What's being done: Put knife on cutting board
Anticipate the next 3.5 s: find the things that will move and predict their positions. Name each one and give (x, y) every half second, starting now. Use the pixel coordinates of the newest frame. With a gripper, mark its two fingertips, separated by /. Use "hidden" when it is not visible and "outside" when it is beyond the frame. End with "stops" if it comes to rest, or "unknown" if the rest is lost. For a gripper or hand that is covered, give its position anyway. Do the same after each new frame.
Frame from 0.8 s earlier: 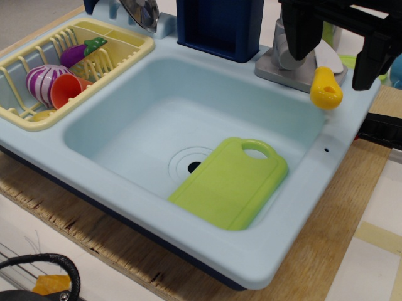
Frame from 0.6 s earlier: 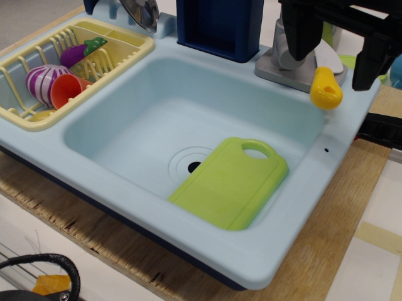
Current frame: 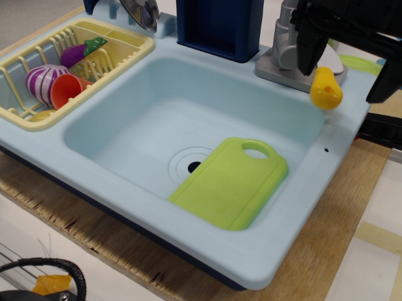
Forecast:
toy knife with yellow handle: (327, 75) (327, 75) (327, 75) (325, 75) (297, 105) (236, 130) (224, 125) (230, 155)
black robot gripper: (306, 75)/(373, 102) (303, 86)/(367, 113) (295, 90)/(351, 114) (296, 102)/(338, 118) (267, 146)/(313, 160) (207, 178)/(257, 189) (201, 166)/(245, 177) (200, 158)/(257, 173)

